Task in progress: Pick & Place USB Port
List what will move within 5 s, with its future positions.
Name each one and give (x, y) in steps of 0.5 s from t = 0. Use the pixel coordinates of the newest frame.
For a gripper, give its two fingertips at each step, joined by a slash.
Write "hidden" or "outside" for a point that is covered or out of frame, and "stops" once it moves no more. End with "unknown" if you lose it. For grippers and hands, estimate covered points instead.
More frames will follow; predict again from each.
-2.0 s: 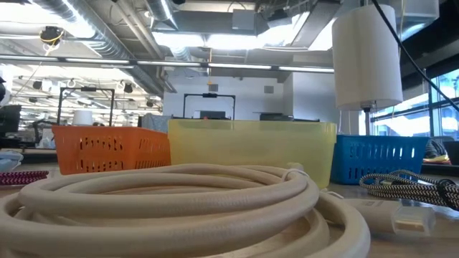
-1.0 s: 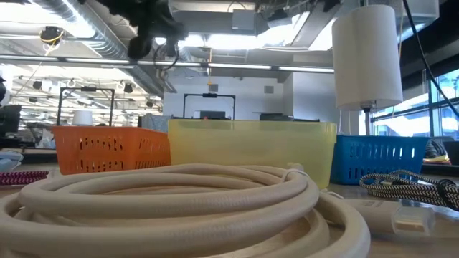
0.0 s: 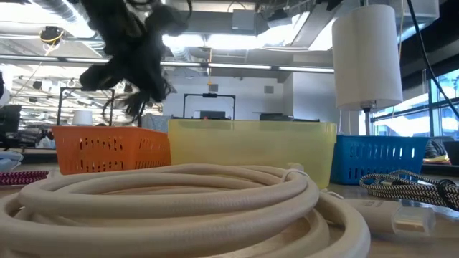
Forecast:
robot's left gripper: (161, 101)/(162, 100) (155, 139)/(156, 139) (159, 160)/(160, 159) (158, 156)/(175, 147) (168, 77)/(181, 59) (131, 9)/outside (152, 24)/outside (183, 112)/(148, 109) (236, 107)/(220, 97) (226, 167)/(212, 172) (225, 178)/(220, 180)

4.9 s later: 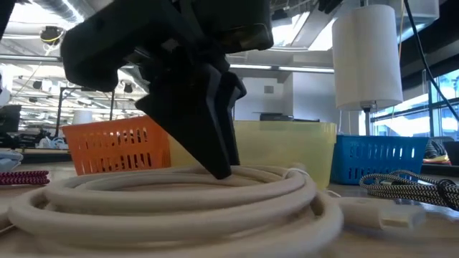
coiled thick white cable: (188, 214) (204, 204) (207, 127) (231, 78) (248, 77) (251, 102) (249, 130) (247, 140) (247, 140) (246, 142) (245, 143)
robot's left gripper: (228, 176)/(218, 181) (219, 185)/(218, 185) (240, 105)/(240, 105) (234, 55)/(234, 55) (244, 55)/(244, 55) (246, 81)/(246, 81) (247, 121)/(247, 121) (238, 142)/(238, 142) (244, 127)/(243, 127) (267, 73)/(273, 69) (264, 91)/(273, 85)

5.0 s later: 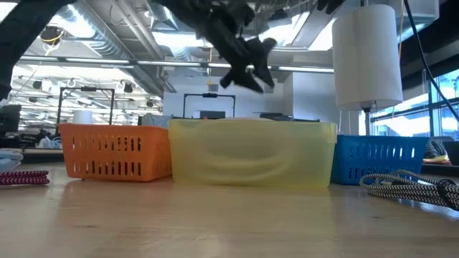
robot's left gripper: (264, 91)/(273, 85) (247, 36)/(253, 29) outside outside outside outside outside outside outside outside outside
robot's right gripper: (319, 12)/(327, 15) (315, 12)/(324, 16) (266, 62)/(279, 67) (269, 108)/(285, 108) (271, 145)/(290, 149) (272, 163)/(292, 168) (278, 169)/(281, 170) (260, 133)/(260, 133) (237, 46)/(237, 46) outside outside

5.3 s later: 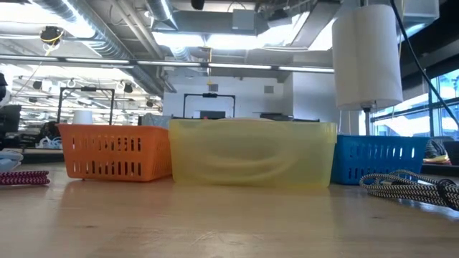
small black cable bundle: hidden hidden hidden (213, 3) (171, 25) hidden hidden hidden hidden hidden hidden
robot's left gripper: outside outside outside outside (171, 32)/(173, 31) (155, 81)/(157, 80) (136, 144)/(138, 144) (146, 151)/(148, 151) (133, 131)/(154, 124) (120, 36)/(132, 9) (0, 19)/outside
robot's right gripper: outside outside outside outside outside (339, 14)/(344, 16) (344, 11)/(349, 13) stops

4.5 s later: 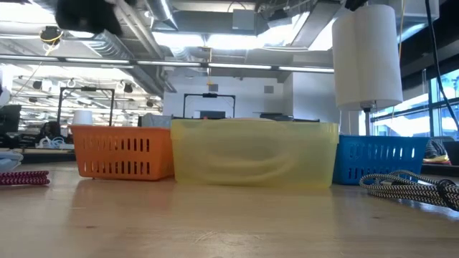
robot's left gripper: (120, 36)/(132, 9) (0, 19)/outside outside outside outside outside outside outside outside outside outside
robot's right gripper: (346, 9)/(351, 11) (346, 9)/(351, 11) (346, 9)/(351, 11) (346, 9)/(351, 11) (346, 9)/(351, 11) (346, 9)/(351, 11) (346, 9)/(351, 11) (338, 5)/(344, 8) outside outside outside

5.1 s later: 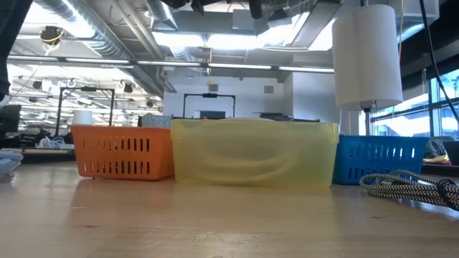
pink braided cable: hidden hidden hidden hidden hidden hidden hidden hidden (374, 64) (354, 118) hidden
robot's left gripper: outside outside outside outside outside outside (184, 32)/(191, 20) (139, 38)/(148, 32) (139, 58)/(150, 51) stops
robot's right gripper: outside outside outside outside outside outside outside (363, 7)/(364, 8) (353, 86)/(354, 87) (336, 127)/(338, 127) (336, 150)/(337, 151)

